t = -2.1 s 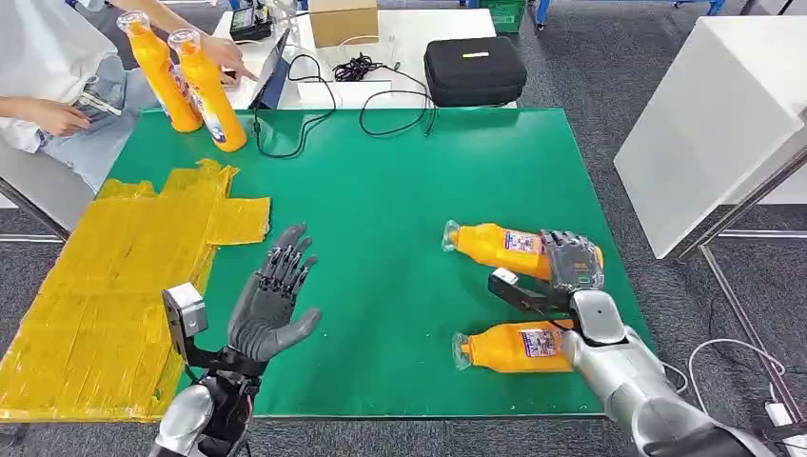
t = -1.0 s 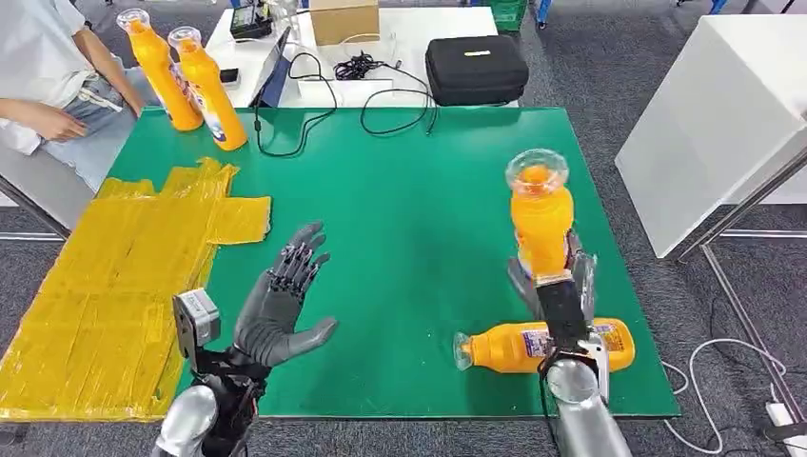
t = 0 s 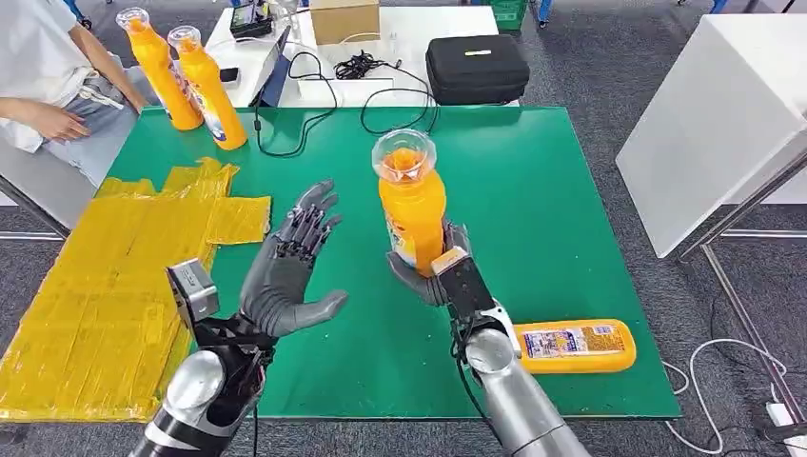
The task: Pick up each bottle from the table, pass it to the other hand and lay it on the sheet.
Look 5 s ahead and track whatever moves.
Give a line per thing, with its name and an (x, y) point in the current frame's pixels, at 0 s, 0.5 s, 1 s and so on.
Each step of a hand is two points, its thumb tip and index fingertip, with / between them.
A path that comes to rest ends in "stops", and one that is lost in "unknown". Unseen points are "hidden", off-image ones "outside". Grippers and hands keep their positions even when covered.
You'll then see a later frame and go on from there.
orange detergent bottle: (412, 212) (394, 216) (347, 241) (336, 258) (329, 269) (330, 271) (327, 271) (325, 270) (322, 270) (319, 269) (315, 270)
left robot hand: (345, 295)/(332, 183) (349, 291)/(333, 178) (353, 276)/(324, 169) (348, 273)/(320, 170) (344, 270)/(319, 169) (347, 269)/(337, 197) (347, 268)/(332, 224) (345, 267)/(329, 229) (341, 261)/(325, 227) (338, 255)/(320, 224) (335, 250)/(315, 221)
right robot hand: (390, 255)/(446, 222) (379, 258)/(426, 220) (348, 279)/(377, 228) (336, 292)/(360, 239) (329, 300)/(349, 246) (329, 304)/(351, 249) (327, 304)/(350, 252) (325, 304)/(348, 253) (320, 309)/(343, 249) (316, 314)/(338, 243) (314, 320)/(338, 235)

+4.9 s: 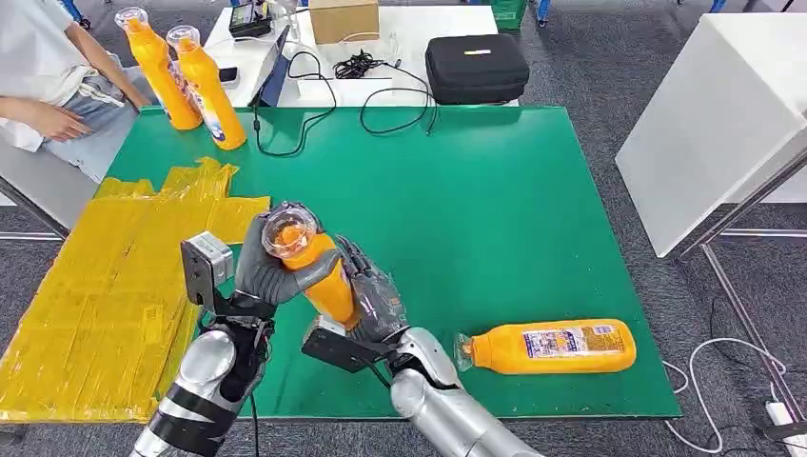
orange detergent bottle: (317, 270) (309, 268) (277, 254) (214, 238) (166, 240) (150, 246) (212, 252) (189, 259) (192, 250) (193, 249) (189, 243)
left robot hand: (338, 252)/(318, 222) (323, 241)/(304, 217) (292, 223)/(269, 205) (258, 212)/(226, 193) (230, 228)/(211, 189) (222, 250)/(221, 195) (264, 265)/(278, 225) (253, 273)/(265, 230) (249, 265)/(261, 219) (254, 259)/(254, 193) (256, 253)/(251, 182)
right robot hand: (314, 319)/(338, 236) (312, 324)/(336, 233) (315, 311)/(354, 215) (327, 295)/(382, 193) (342, 291)/(413, 184) (354, 294)/(435, 182) (354, 308)/(424, 193) (352, 312)/(419, 196) (355, 314)/(417, 201) (357, 316)/(417, 206) (358, 317)/(418, 208)
human hand on the left: (82, 121)/(89, 133) (82, 121)/(89, 133) (84, 121)/(93, 133) (82, 121)/(90, 133) (82, 121)/(89, 133) (81, 121)/(89, 133) (79, 121)/(87, 133) (80, 121)/(89, 133) (90, 129)/(97, 141) (123, 131)/(135, 147) (148, 191)/(140, 221)
human hand on the right: (132, 107)/(141, 116) (132, 107)/(141, 116) (135, 65)/(149, 68) (123, 89)/(132, 95) (170, 83)/(183, 86) (221, 68)/(239, 67) (224, 67)/(243, 68) (223, 67)/(240, 68) (226, 64)/(244, 65) (223, 60)/(239, 61) (221, 58)/(235, 61)

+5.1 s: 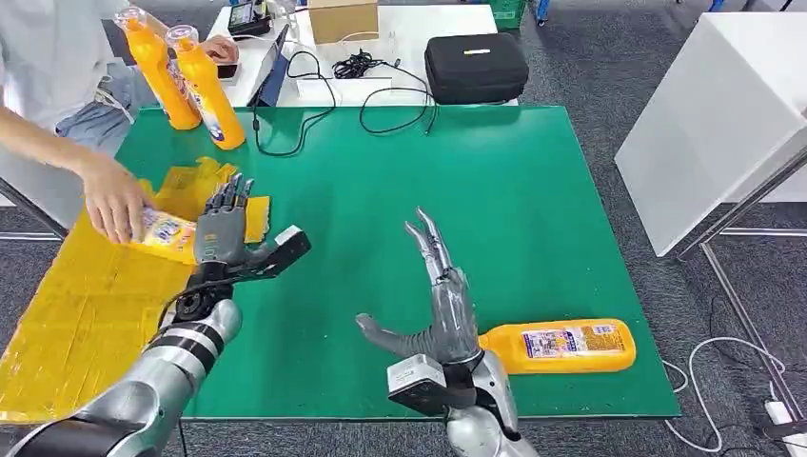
orange detergent bottle: (188, 241) (169, 191) (150, 141) (139, 111) (139, 111) (139, 114) (147, 115) (149, 116) (144, 113) stops
orange detergent bottle: (549, 347) (549, 347) (549, 347) (549, 347) (543, 343) (541, 340) (556, 330) (563, 315) (544, 273) (498, 228) (442, 224)
left robot hand: (256, 252)/(251, 181) (256, 255)/(234, 184) (257, 258)/(218, 187) (264, 263)/(216, 189) (285, 261)/(240, 183) (290, 260)/(246, 183) (290, 259)/(247, 185) (292, 262)/(250, 187) (308, 275)/(274, 193) (335, 286)/(311, 198) (350, 283)/(327, 194)
right robot hand: (358, 317)/(419, 208) (448, 338)/(490, 241) (538, 359)/(562, 273) (590, 372)/(605, 297) (551, 376)/(551, 307) (545, 367)/(535, 298) (556, 358)/(554, 300) (558, 342)/(566, 292) (535, 303)/(560, 255) (488, 265)/(527, 216) (434, 263)/(470, 210)
human hand on the left: (153, 206)/(139, 240) (136, 162)/(127, 189) (119, 117)/(115, 138) (101, 102)/(97, 116) (73, 116)/(66, 128) (76, 116)/(76, 128) (83, 117)/(84, 128) (83, 117)/(86, 128) (79, 115)/(82, 125) stops
human hand on the right: (221, 58)/(235, 61) (220, 58)/(234, 61) (219, 58)/(233, 61) (217, 58)/(231, 61) (126, 72)/(137, 78) (122, 85)/(134, 92) (128, 89)/(139, 97) (129, 89)/(140, 98) (127, 86)/(138, 94) stops

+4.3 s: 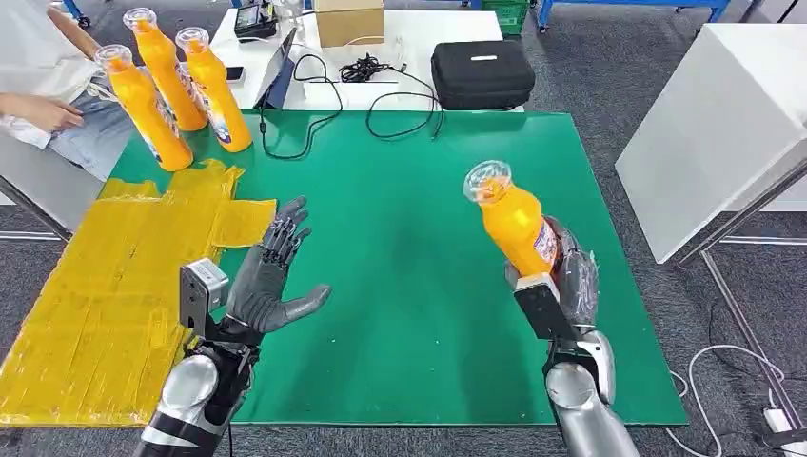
orange detergent bottle: (521, 230) (465, 226) (408, 221) (364, 233) (327, 256) (321, 256) (319, 255) (294, 251) (251, 244) (229, 238) (199, 243)
left robot hand: (329, 288)/(304, 199) (344, 284)/(321, 196) (360, 280)/(338, 192) (360, 277)/(342, 186) (352, 274)/(339, 179) (346, 272)/(342, 196) (345, 271)/(344, 219) (324, 267)/(314, 221) (287, 259)/(267, 211) (268, 251)/(242, 204) (245, 265)/(241, 206)
right robot hand: (509, 266)/(550, 218) (455, 264)/(493, 213) (401, 261)/(435, 207) (364, 274)/(390, 217) (338, 297)/(352, 239) (332, 299)/(347, 240) (327, 303)/(345, 240) (352, 306)/(388, 229) (399, 306)/(458, 211) (427, 304)/(499, 201) (441, 298)/(518, 195)
human hand on the left: (79, 112)/(83, 122) (78, 111)/(82, 121) (77, 110)/(81, 120) (77, 110)/(81, 120) (77, 110)/(81, 120) (78, 108)/(82, 118) (77, 108)/(82, 119) (77, 109)/(81, 120) (78, 110)/(83, 120) (57, 106)/(62, 122) (70, 94)/(90, 112)
human hand on the right: (127, 83)/(139, 92) (127, 83)/(139, 92) (127, 82)/(139, 91) (127, 82)/(139, 91) (127, 82)/(139, 91) outside outside outside (42, 54)/(38, 68) (70, 77)/(63, 90) (96, 123)/(88, 140)

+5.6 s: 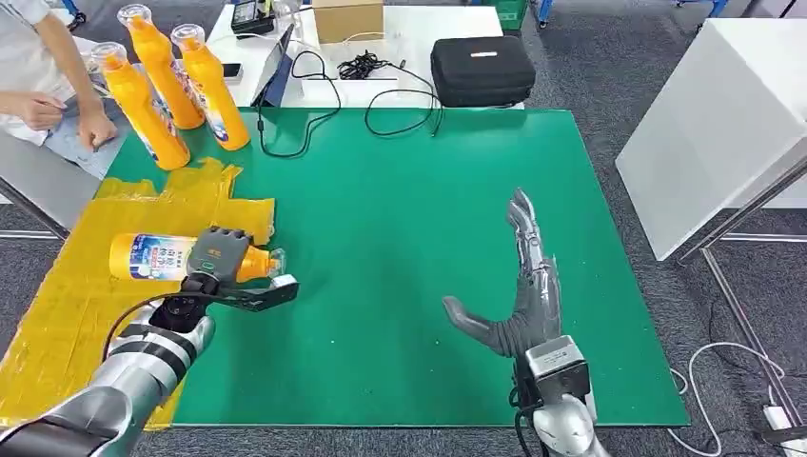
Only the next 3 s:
orange detergent bottle: (193, 259) (191, 258) (200, 250) (212, 245) (216, 250) stops
left robot hand: (237, 276)/(247, 235) (233, 276)/(244, 234) (238, 271)/(242, 222) (255, 264)/(244, 212) (265, 264)/(248, 224) (260, 286)/(251, 242) (293, 322)/(271, 247)
right robot hand: (445, 299)/(518, 189) (443, 300)/(515, 192) (442, 302)/(511, 197) (457, 309)/(519, 209) (488, 316)/(537, 223) (491, 308)/(536, 222) (445, 299)/(517, 215)
human hand on the left: (63, 104)/(59, 119) (73, 108)/(75, 121) (77, 110)/(82, 122) (77, 110)/(82, 122) (78, 112)/(82, 124) (80, 118)/(82, 131) (82, 130)/(76, 145)
human hand on the right: (112, 131)/(101, 146) (107, 131)/(114, 145) (105, 131)/(120, 143) (105, 130)/(121, 141) (110, 114)/(125, 125) (124, 78)/(136, 88) (134, 67)/(145, 77)

